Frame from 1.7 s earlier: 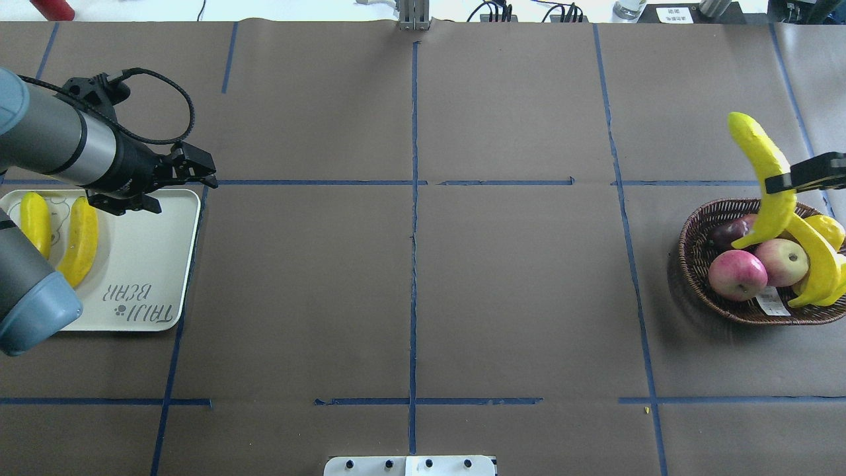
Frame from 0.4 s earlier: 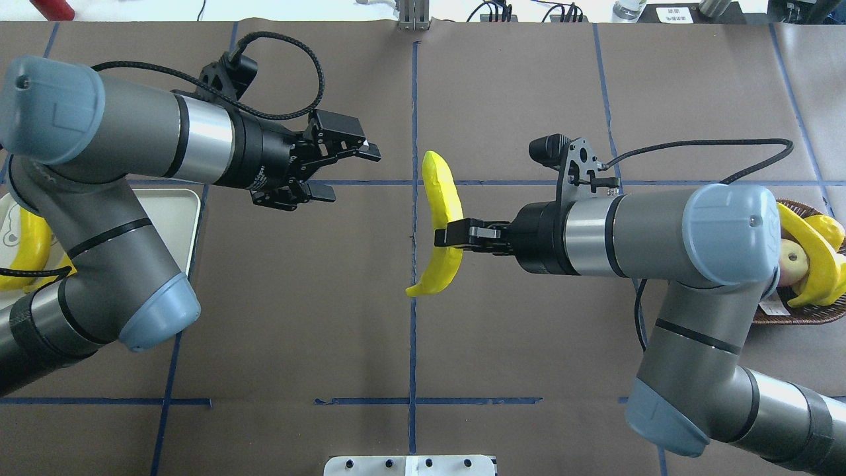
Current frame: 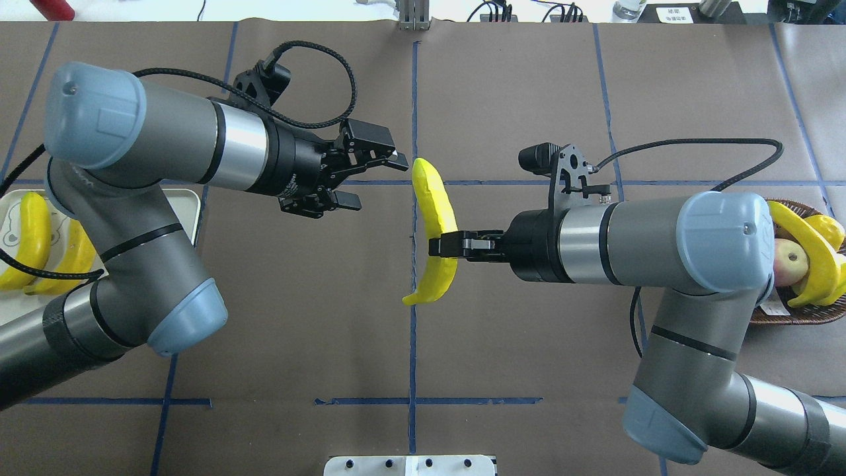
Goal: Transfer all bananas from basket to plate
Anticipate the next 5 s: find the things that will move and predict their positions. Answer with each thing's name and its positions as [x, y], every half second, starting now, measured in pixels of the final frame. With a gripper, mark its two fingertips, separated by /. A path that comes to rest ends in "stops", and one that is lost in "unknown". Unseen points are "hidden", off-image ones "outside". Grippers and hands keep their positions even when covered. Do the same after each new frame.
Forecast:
yellow banana: [438, 233] [430, 239] [426, 244] [422, 245] [393, 221] [292, 207] [157, 232] [115, 246] [103, 255] stops
robot's left gripper: [366, 203]/[409, 166] [395, 205]/[439, 170] [406, 213]/[445, 183] [424, 211]/[440, 200] [398, 189]/[414, 177] [284, 174]/[301, 164] [152, 196]/[170, 190] [90, 226]/[110, 221] [83, 226]/[115, 217] [85, 218]/[139, 202] [156, 190]/[207, 171]
robot's right gripper: [430, 249]/[448, 249] [420, 254]/[439, 255] [418, 255]/[437, 256] [414, 254]/[439, 255] [409, 250]/[457, 252] [427, 250]/[474, 252] [435, 250]/[482, 253] [437, 250]/[484, 253] [437, 249]/[484, 252] [454, 247]/[500, 251] [560, 218]/[602, 229]

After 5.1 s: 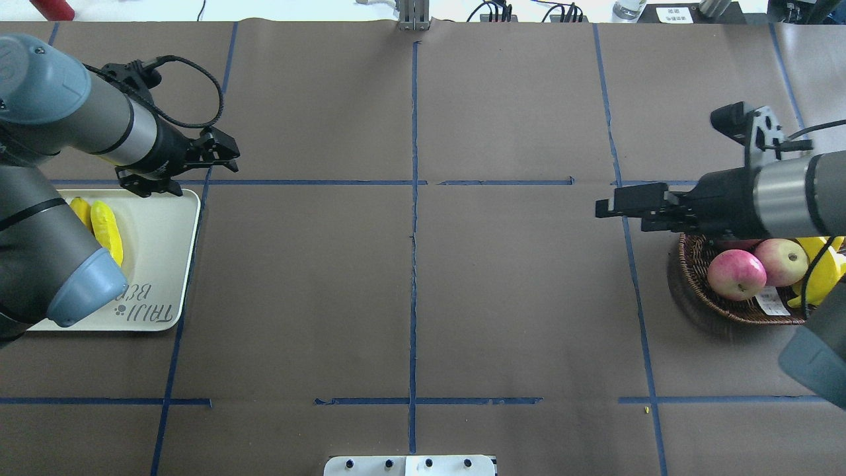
yellow banana: [812, 254] [812, 254] [812, 254] [812, 254] [812, 254] [812, 254] [811, 254] [808, 253] [802, 242] [789, 186] [681, 146]
robot's left gripper: [176, 190]/[227, 169] [237, 201]/[287, 176] [261, 216]/[310, 191] [265, 219]/[314, 194] [265, 219]/[315, 194] [265, 219]/[315, 194] [265, 219]/[315, 194] [265, 220]/[314, 195] [263, 221]/[312, 196] [264, 221]/[313, 196] [274, 217]/[324, 192]
robot's right gripper: [589, 212]/[631, 224] [727, 231]/[768, 238] [815, 253]/outside [837, 266]/outside [830, 259]/outside [809, 261]/outside [808, 265]/outside [802, 265]/[832, 272] [804, 258]/[820, 261] [809, 212]/[824, 214] [662, 163]/[677, 166]

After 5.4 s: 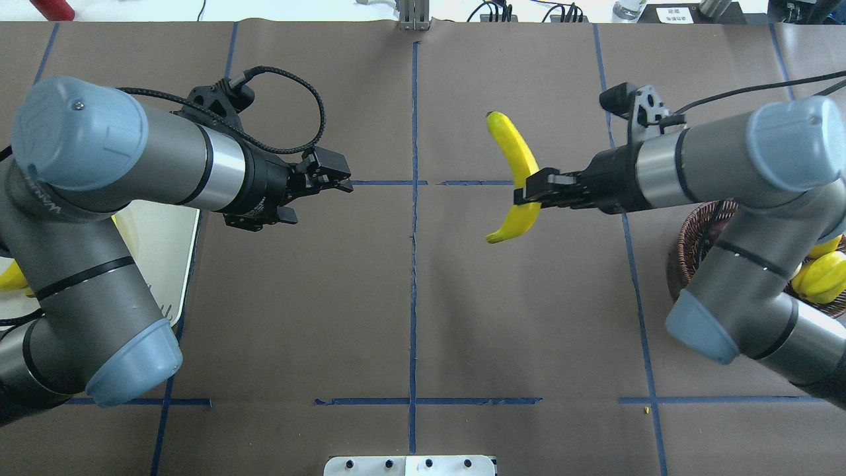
yellow banana: [518, 177] [445, 217] [423, 233] [415, 242] [415, 243] [418, 241] [379, 224] [269, 214] [176, 233] [143, 248] [143, 246]
robot's left gripper: [294, 214]/[344, 186] [327, 215]/[376, 183] [363, 204]/[410, 171] [382, 211]/[428, 180] [396, 224]/[435, 195] [406, 215]/[422, 203] [382, 197]/[397, 186] [270, 184]/[287, 175] [164, 205]/[182, 200] [140, 227]/[157, 222] [139, 224]/[167, 216]
robot's right gripper: [524, 193]/[541, 197] [438, 241]/[457, 242] [413, 265]/[432, 265] [410, 267]/[429, 267] [409, 268]/[429, 268] [402, 267]/[445, 266] [405, 265]/[454, 264] [435, 252]/[486, 254] [466, 227]/[517, 233] [472, 223]/[524, 229] [474, 220]/[525, 227]

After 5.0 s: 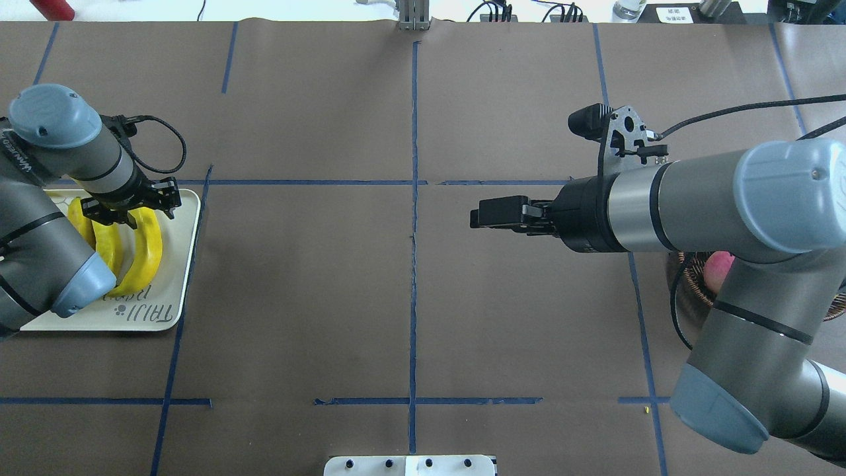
robot's left gripper: [141, 225]/[164, 219] [112, 191]/[167, 179] [3, 140]/[72, 140] outside outside outside outside outside stops
robot's right gripper: [473, 220]/[525, 227] [524, 199]/[575, 208] [664, 190]/[715, 184] [830, 178]/outside outside outside outside outside outside outside outside

